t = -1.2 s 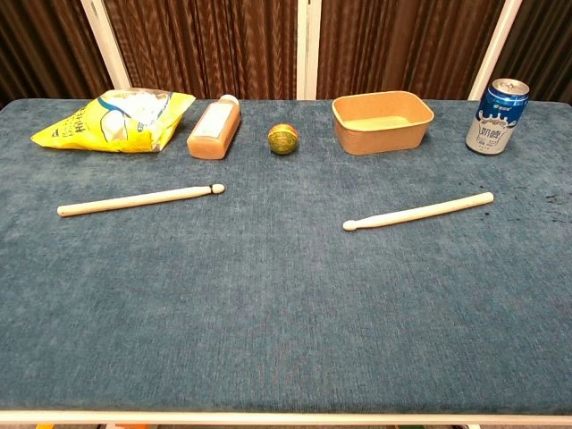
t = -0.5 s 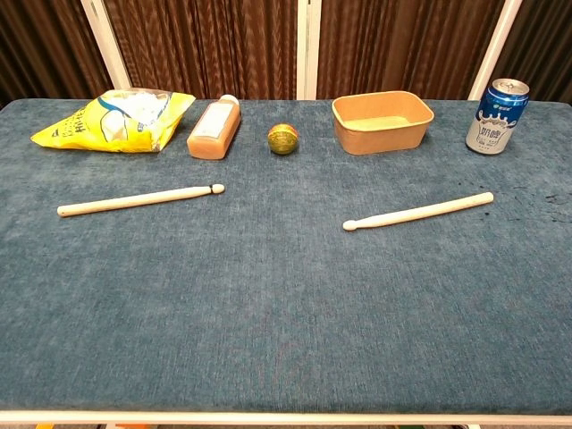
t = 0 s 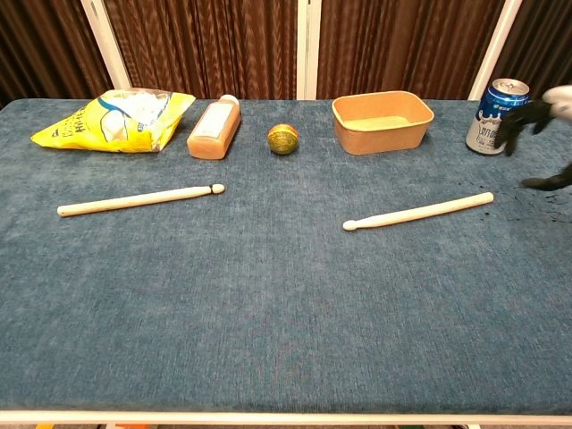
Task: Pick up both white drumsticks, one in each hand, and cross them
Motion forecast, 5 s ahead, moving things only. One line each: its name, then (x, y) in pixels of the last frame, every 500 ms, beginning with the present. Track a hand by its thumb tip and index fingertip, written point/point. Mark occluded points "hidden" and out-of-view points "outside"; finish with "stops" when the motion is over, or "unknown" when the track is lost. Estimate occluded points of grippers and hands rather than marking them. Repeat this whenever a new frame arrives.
white drumstick with black band: (139, 200) (139, 200) (139, 200) (139, 200) (139, 200) (139, 200) (139, 200) (139, 200) (139, 200) (140, 197) (146, 181)
plain white drumstick: (419, 213) (419, 213) (419, 213) (419, 213) (430, 180) (462, 107) (492, 56) (491, 74) (492, 78) (494, 82) (501, 93)
left hand: outside outside outside outside outside outside (93, 198)/(109, 168) (94, 215)/(106, 190) (91, 216)/(101, 196) (92, 214)/(100, 198) (100, 204)/(105, 188)
right hand: (523, 183)/(497, 146) (475, 211)/(456, 187) (462, 212)/(455, 197) (460, 213)/(454, 198) (482, 187)/(472, 169) (523, 126)/(517, 107) (547, 83)/(552, 66) (543, 98)/(547, 82) (544, 103)/(547, 86) (545, 107)/(548, 90) (552, 120)/(554, 104)

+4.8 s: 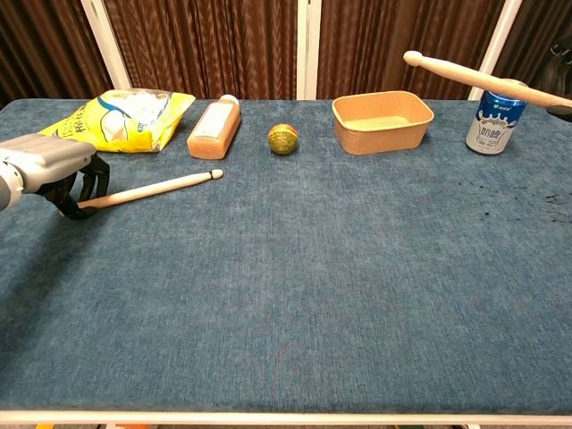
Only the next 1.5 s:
white drumstick with black band: (140, 192) (154, 164) (234, 106) (284, 72)
plain white drumstick: (496, 85) (509, 105) (403, 112) (332, 99)
left hand: (96, 210)/(101, 195) (106, 194)/(110, 179) (175, 158)/(172, 144) (221, 134)/(217, 122)
right hand: (547, 109)/(549, 93) (560, 138)/(563, 120) (453, 170)/(460, 158) (382, 171)/(391, 161)

